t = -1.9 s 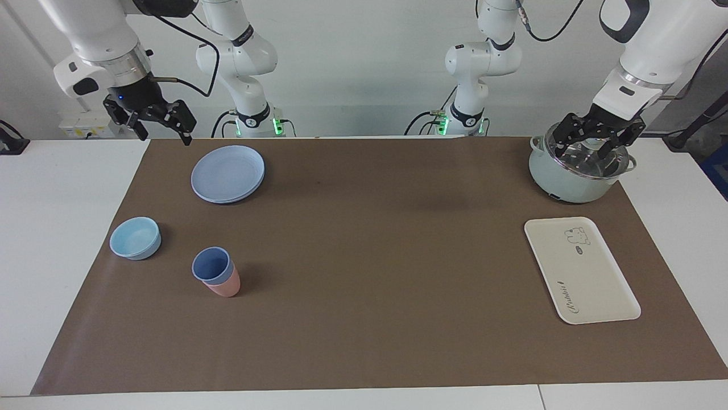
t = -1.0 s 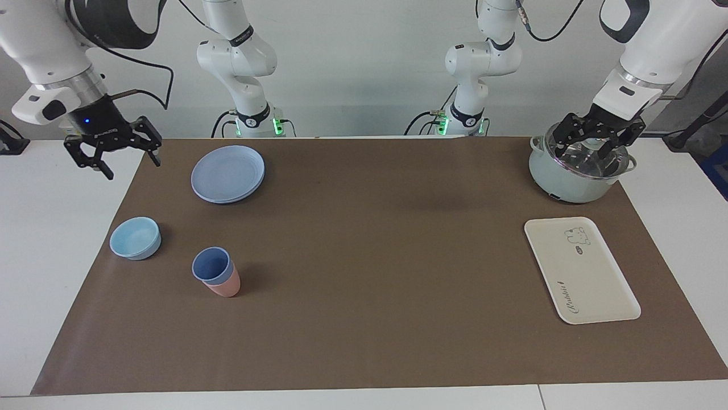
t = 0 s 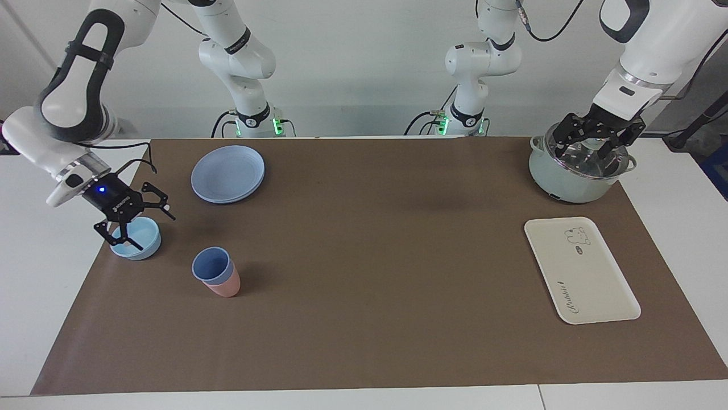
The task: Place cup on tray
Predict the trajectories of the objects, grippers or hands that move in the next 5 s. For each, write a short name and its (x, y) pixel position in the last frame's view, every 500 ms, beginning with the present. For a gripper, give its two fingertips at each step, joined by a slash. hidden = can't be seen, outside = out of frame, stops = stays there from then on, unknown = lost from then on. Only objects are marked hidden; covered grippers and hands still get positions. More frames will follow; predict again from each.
blue cup: (216, 270) (216, 270) (216, 270) (216, 270) (216, 270) (216, 270) (217, 271) (217, 271) (218, 271) (220, 265) (230, 247)
pink cup: (221, 278) (221, 278) (221, 278) (221, 278) (221, 278) (221, 278) (222, 279) (222, 279) (223, 279) (224, 274) (230, 258)
robot's left gripper: (560, 154)/(600, 155) (561, 154)/(600, 155) (566, 159)/(605, 157) (567, 160)/(606, 158) (567, 163)/(604, 158) (566, 164)/(603, 159) (565, 163)/(604, 161) (563, 164)/(602, 161) (564, 164)/(603, 162) (563, 166)/(602, 164) (536, 166)/(569, 170)
robot's right gripper: (144, 249)/(174, 222) (167, 265)/(192, 237) (181, 272)/(205, 245) (197, 275)/(221, 248) (203, 281)/(229, 255) (206, 283)/(233, 258) (207, 287)/(235, 261) (208, 290)/(236, 264) (214, 292)/(241, 268) (210, 295)/(236, 273) (224, 272)/(248, 248)

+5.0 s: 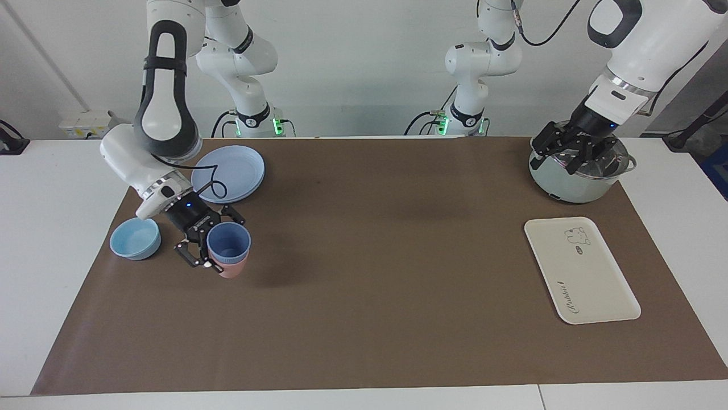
blue cup: (230, 247) (281, 221) (331, 205) (333, 203) (331, 203) (336, 205) (421, 218) (503, 231) (575, 239) (590, 247) (600, 253)
pink cup: (230, 257) (274, 229) (317, 211) (317, 208) (316, 208) (313, 209) (303, 213) (288, 222) (239, 256) (219, 279) (217, 281)
robot's left gripper: (535, 166)/(569, 170) (449, 179)/(477, 192) (366, 190)/(390, 203) (355, 206)/(376, 215) (348, 214)/(357, 217) (354, 209)/(356, 210) (413, 209)/(414, 210) (537, 224)/(539, 224) (615, 233)/(616, 233) (613, 240)/(614, 240) (619, 246)/(624, 245)
robot's right gripper: (224, 272)/(249, 248) (271, 247)/(291, 223) (319, 226)/(335, 204) (318, 225)/(334, 204) (318, 225)/(333, 204) (316, 226)/(331, 204) (316, 225)/(332, 204) (282, 239)/(304, 218) (228, 277)/(255, 253) (214, 297)/(240, 273) (211, 298)/(234, 274)

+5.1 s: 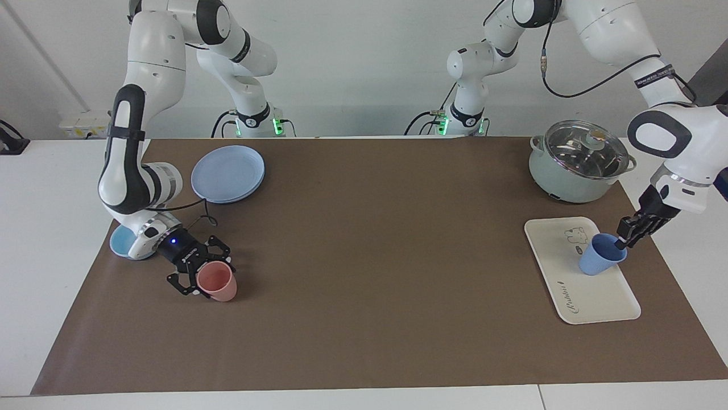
robot's left gripper: (620, 247)/(629, 245) (618, 231)/(647, 228) (586, 209)/(623, 206) (581, 170)/(621, 169) (569, 153)/(610, 152) (566, 164)/(606, 164) (566, 163)/(606, 163) (567, 163)/(607, 164) (569, 160)/(610, 160) stops
robot's right gripper: (212, 298)/(235, 274) (208, 297)/(235, 270) (199, 290)/(228, 263) (183, 259)/(213, 229) (169, 243)/(202, 216) (168, 219)/(209, 203) (145, 176)/(191, 171) (146, 133)/(190, 134) (144, 130)/(186, 132) (147, 136)/(189, 138) (148, 136)/(190, 139)

